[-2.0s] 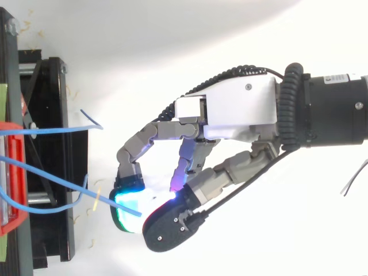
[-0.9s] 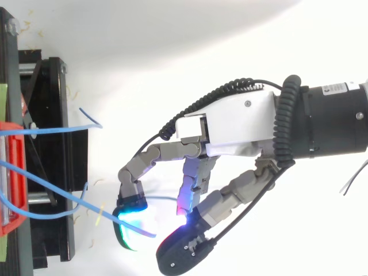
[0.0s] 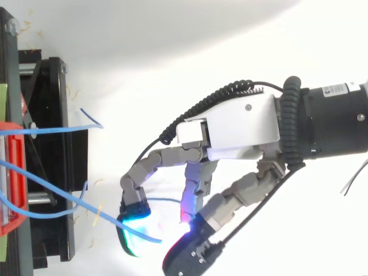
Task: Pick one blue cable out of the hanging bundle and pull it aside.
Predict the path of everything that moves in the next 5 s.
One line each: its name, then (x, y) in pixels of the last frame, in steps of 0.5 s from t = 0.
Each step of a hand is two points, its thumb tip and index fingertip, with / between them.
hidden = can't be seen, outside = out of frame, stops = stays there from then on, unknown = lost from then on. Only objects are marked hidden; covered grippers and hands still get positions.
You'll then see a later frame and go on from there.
blue cable: (99, 213) (105, 222) (115, 217) (117, 216) (116, 210) (112, 183) (102, 151) (106, 148) (100, 150) (96, 144) (93, 135)
robot hand: (166, 271)/(138, 250) (182, 275)/(149, 273) (187, 275)/(171, 265) (187, 275)/(172, 263) (193, 271)/(178, 254) (193, 238)/(175, 218) (175, 191)/(162, 171) (179, 183)/(169, 165) (171, 188)/(160, 170) (163, 190)/(150, 173) (156, 191)/(142, 175)

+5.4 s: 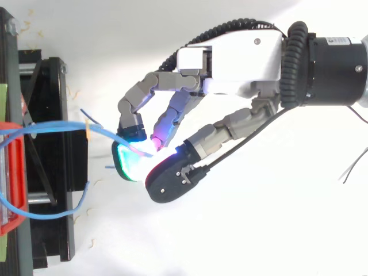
blue cable: (91, 128) (91, 135) (94, 137) (102, 117) (110, 96) (113, 88) (109, 101) (101, 122) (93, 141) (82, 165) (81, 176)
robot hand: (149, 191)/(135, 176) (147, 182)/(137, 178) (146, 169)/(140, 172) (149, 141)/(145, 137) (152, 113)/(150, 102) (144, 87)/(148, 97) (140, 123)/(144, 129) (130, 169)/(131, 163) (112, 195)/(113, 191) (86, 229)/(85, 225) (70, 247)/(71, 236)

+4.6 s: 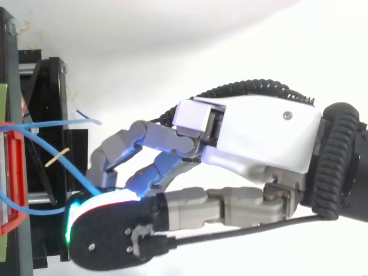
blue cable: (77, 174) (83, 172) (93, 155) (97, 137) (99, 125) (95, 126) (95, 127) (95, 130) (93, 160) (91, 190) (91, 211)
robot hand: (74, 244)/(72, 238) (77, 240)/(77, 230) (105, 207)/(106, 199) (127, 173)/(129, 167) (134, 152)/(137, 146) (116, 154)/(119, 145) (104, 150)/(108, 141) (100, 148)/(104, 140) (98, 183)/(102, 174) (97, 217)/(100, 208) (99, 242)/(101, 234)

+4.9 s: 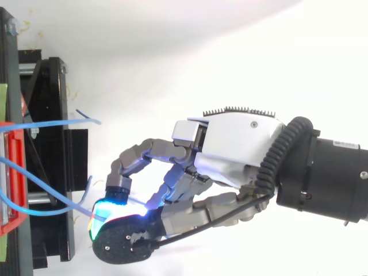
blue cable: (90, 214) (95, 202) (90, 199) (93, 189) (87, 185) (95, 182) (90, 177) stops
robot hand: (95, 245)/(98, 236) (114, 231)/(114, 225) (109, 224)/(105, 224) (120, 213)/(114, 216) (117, 212)/(108, 216) (136, 202)/(128, 207) (133, 206)/(122, 212) stops

